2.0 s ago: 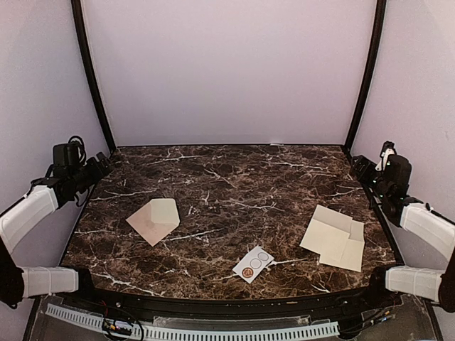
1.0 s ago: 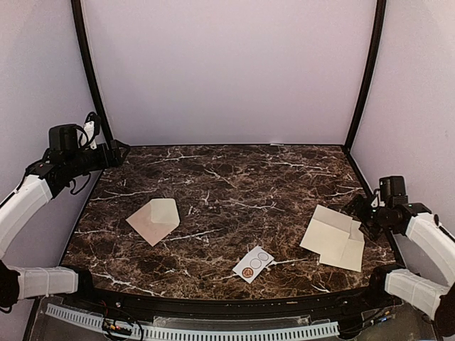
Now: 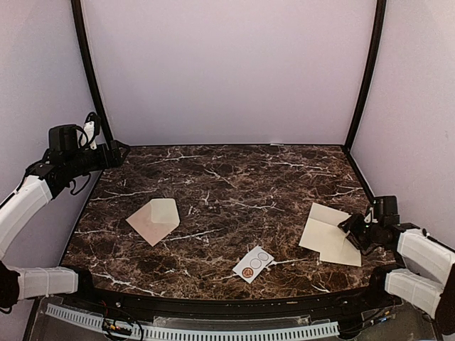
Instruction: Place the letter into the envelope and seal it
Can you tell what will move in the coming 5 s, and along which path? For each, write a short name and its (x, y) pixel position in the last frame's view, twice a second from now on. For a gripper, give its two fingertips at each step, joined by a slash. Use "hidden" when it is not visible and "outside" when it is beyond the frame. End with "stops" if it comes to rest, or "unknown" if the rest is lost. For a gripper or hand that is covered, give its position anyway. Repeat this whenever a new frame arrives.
cream letter sheet: (325, 229) (325, 229) (323, 229) (318, 228) (314, 228) (308, 230) (303, 232) (303, 232) (290, 236) (283, 235) (280, 235)
robot's left gripper: (108, 153)/(130, 148) (108, 153)/(130, 148) (109, 154)/(131, 149) (110, 155)/(132, 151) (116, 156)/(136, 152) (164, 175)/(180, 174) (191, 192)/(204, 190) (208, 218)/(222, 212) (214, 221)/(226, 215) (224, 224)/(234, 219) (235, 225)/(244, 221)
robot's right gripper: (340, 225)/(348, 235) (341, 222)/(348, 231) (340, 225)/(344, 231) (340, 224)/(341, 224) (335, 211)/(335, 211) (318, 185)/(318, 185) (324, 190)/(333, 196) (318, 212)/(329, 219) (300, 224)/(307, 230) (294, 226)/(299, 232) (292, 228)/(297, 234)

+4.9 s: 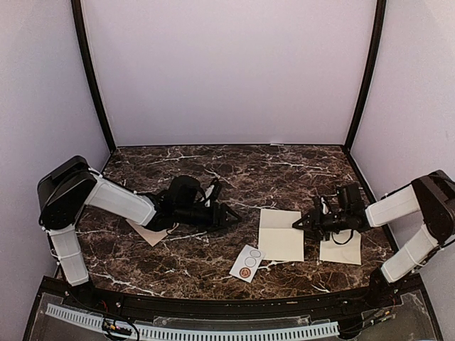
cream letter sheet: (281, 235) (278, 235) (275, 234) (280, 218) (260, 187) (244, 173) (240, 174) (236, 179) (234, 188) (231, 190) (225, 197)
robot's left gripper: (231, 224)/(241, 220) (240, 229)/(248, 226) (245, 231)/(253, 229) (236, 217)/(246, 215) (214, 174)/(229, 171) (213, 179)/(222, 178) (217, 175)/(219, 174) (216, 174)/(216, 174) (216, 194)/(216, 194) (215, 202)/(214, 203) (212, 196)/(212, 196)
robot's right gripper: (293, 226)/(298, 232) (290, 229)/(294, 234) (290, 229)/(291, 231) (292, 218)/(292, 218) (281, 172)/(281, 172) (262, 172)/(262, 172) (260, 173)/(260, 173) (259, 174)/(257, 173) (251, 171)/(251, 171) (250, 164)/(250, 164) (264, 154)/(273, 160)

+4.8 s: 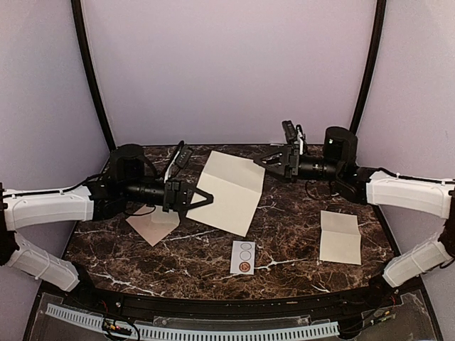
cream letter sheet: (227, 193) (222, 205) (218, 216) (219, 216) (220, 218) (221, 222) (221, 220) (219, 205) (219, 191) (221, 195) (223, 210)
robot's left gripper: (212, 199)/(212, 200) (210, 198)/(210, 199) (210, 209)/(210, 209) (209, 208)/(209, 209) (190, 174)/(197, 187) (207, 186)/(210, 199) (213, 204)/(213, 205) (200, 189)/(200, 189) (197, 176)/(197, 176) (181, 171)/(189, 178) (211, 203)/(215, 214)
robot's right gripper: (255, 160)/(259, 166) (248, 169)/(258, 163) (222, 207)/(225, 200) (222, 205)/(223, 204) (224, 204)/(224, 204) (224, 213)/(225, 213) (225, 212)/(225, 211) (244, 195)/(244, 190) (242, 178)/(241, 177) (241, 178)/(241, 178) (233, 212)/(233, 212)

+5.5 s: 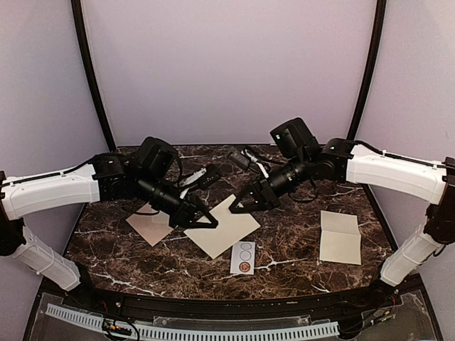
cream letter sheet: (222, 227) (220, 196) (219, 165) (221, 167) (221, 166) (222, 166) (239, 169) (256, 179) (259, 186) (258, 188) (256, 191)
pink envelope: (154, 221) (154, 221) (154, 221) (154, 221) (154, 221) (154, 221) (154, 221) (154, 221) (155, 220) (160, 221) (181, 228)
robot's left gripper: (216, 224)/(216, 225) (206, 185)/(206, 185) (210, 168)/(210, 168) (213, 170)/(213, 170) (212, 168)/(212, 168) (211, 166)/(211, 166) (175, 171)/(190, 169) (151, 202)/(172, 198) (138, 213)/(163, 211) (144, 215)/(167, 212) (165, 220)/(188, 222)
robot's right gripper: (231, 211)/(231, 209) (251, 182)/(256, 177) (224, 170)/(225, 168) (213, 171)/(213, 169) (213, 171)/(212, 170) (215, 165)/(215, 165) (240, 161)/(240, 161) (254, 180)/(254, 180) (255, 184)/(255, 184) (254, 187)/(254, 187) (252, 190)/(252, 190)

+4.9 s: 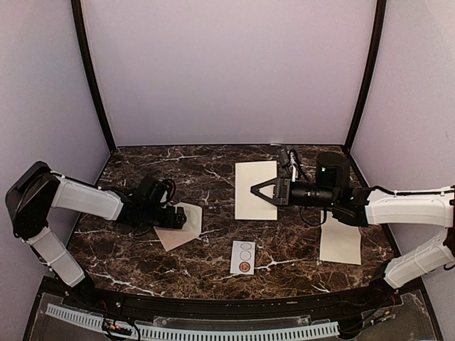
cream letter sheet: (256, 190) (256, 194) (250, 203) (239, 212) (236, 220) (236, 225) (235, 231) (234, 232) (232, 233) stops
pink envelope: (178, 225) (204, 242) (208, 247) stops
robot's left gripper: (163, 219)/(186, 220) (191, 234)/(213, 238) (183, 219)/(202, 218) (177, 248)/(190, 242) (181, 253)/(193, 247) (181, 255)/(192, 249) (184, 256)/(194, 250) stops
robot's right gripper: (252, 190)/(252, 190) (252, 193)/(252, 193) (247, 204)/(247, 204) (232, 214)/(233, 214) (232, 223)/(232, 223) (234, 230)/(234, 230) (232, 233)/(233, 233) (231, 235)/(232, 235) (230, 236)/(230, 236) (229, 238)/(229, 238) (231, 240)/(231, 240)

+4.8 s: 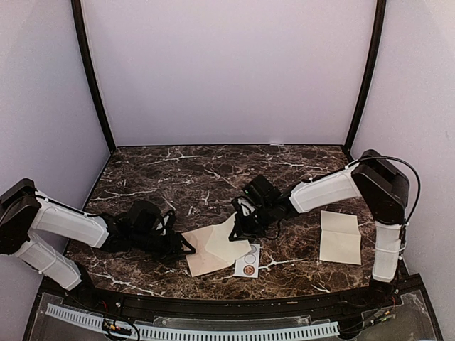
cream letter sheet: (230, 235) (230, 235) (228, 236) (228, 235) (231, 233) (235, 232) (239, 236) (238, 241) (236, 243) (235, 241) (237, 234)
pink envelope: (210, 249) (210, 249) (211, 250) (212, 250) (214, 248) (216, 248) (218, 250) stops
robot's left gripper: (186, 256)/(195, 251) (186, 256)/(195, 251) (188, 255)/(197, 250) (176, 250)/(188, 242) (179, 250)/(192, 243) (183, 248)/(196, 240) (187, 247)/(200, 239) (189, 243)/(202, 237) (192, 242)/(205, 236) (191, 241)/(204, 235) (182, 245)/(196, 237)
robot's right gripper: (230, 239)/(231, 239) (229, 240)/(229, 240) (226, 241)/(227, 241) (224, 238)/(224, 238) (227, 233)/(227, 233) (231, 231)/(231, 231) (238, 237)/(239, 237) (241, 244)/(241, 244) (238, 245)/(239, 245) (236, 243)/(236, 243) (232, 234)/(232, 235)

